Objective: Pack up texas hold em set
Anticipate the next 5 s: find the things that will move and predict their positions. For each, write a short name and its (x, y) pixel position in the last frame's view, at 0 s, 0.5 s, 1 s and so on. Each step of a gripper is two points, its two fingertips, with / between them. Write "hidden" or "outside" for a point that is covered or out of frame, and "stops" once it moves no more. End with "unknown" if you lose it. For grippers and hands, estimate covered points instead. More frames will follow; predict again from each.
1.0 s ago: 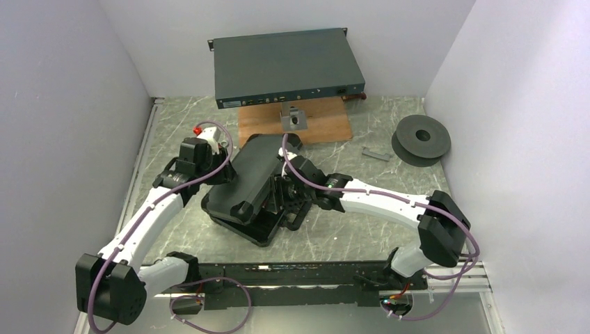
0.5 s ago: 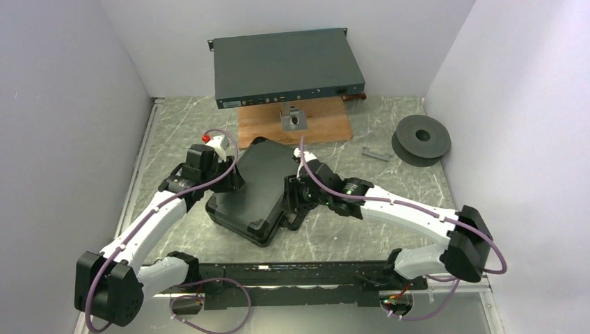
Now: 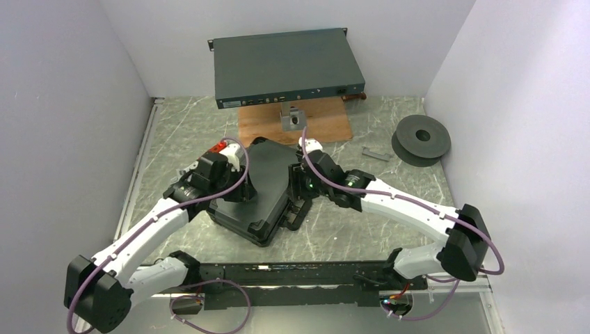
robot's left gripper: (246, 192)/(256, 193) (262, 202)/(267, 203) (264, 204)/(270, 206) (265, 205)/(271, 206) (267, 205)/(273, 206) stops
robot's right gripper: (287, 191)/(300, 188) (285, 177)/(296, 175) (282, 174)/(293, 173) (284, 176)/(295, 174) (308, 199)/(322, 197) (317, 217)/(321, 216) (313, 218)/(314, 218) (307, 215)/(309, 215) (305, 214)/(306, 214) (300, 209)/(301, 209) (295, 203)/(295, 203)

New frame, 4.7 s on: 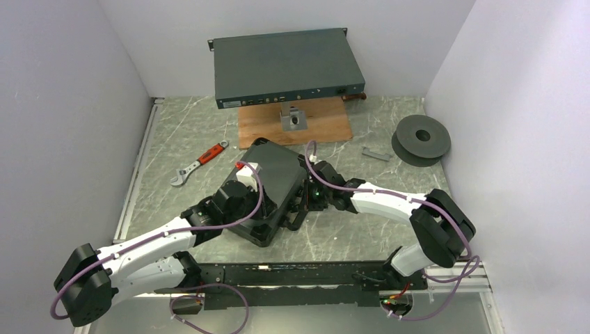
robot's left gripper: (271, 206)/(276, 207) (270, 207)/(275, 208) (270, 207)/(275, 208) (270, 207)/(275, 208) (269, 207)/(274, 208) (269, 208)/(274, 209) (268, 208)/(273, 208) (264, 210)/(272, 211) (241, 211)/(262, 216) (211, 188)/(240, 195) (186, 186)/(217, 190)
robot's right gripper: (299, 208)/(300, 208) (294, 203)/(295, 203) (294, 203)/(295, 203) (297, 209)/(298, 209) (294, 208)/(295, 208) (294, 209)/(295, 209) (291, 207)/(292, 207) (301, 206)/(303, 206) (304, 202)/(313, 201) (301, 192)/(325, 187) (315, 171)/(341, 167)

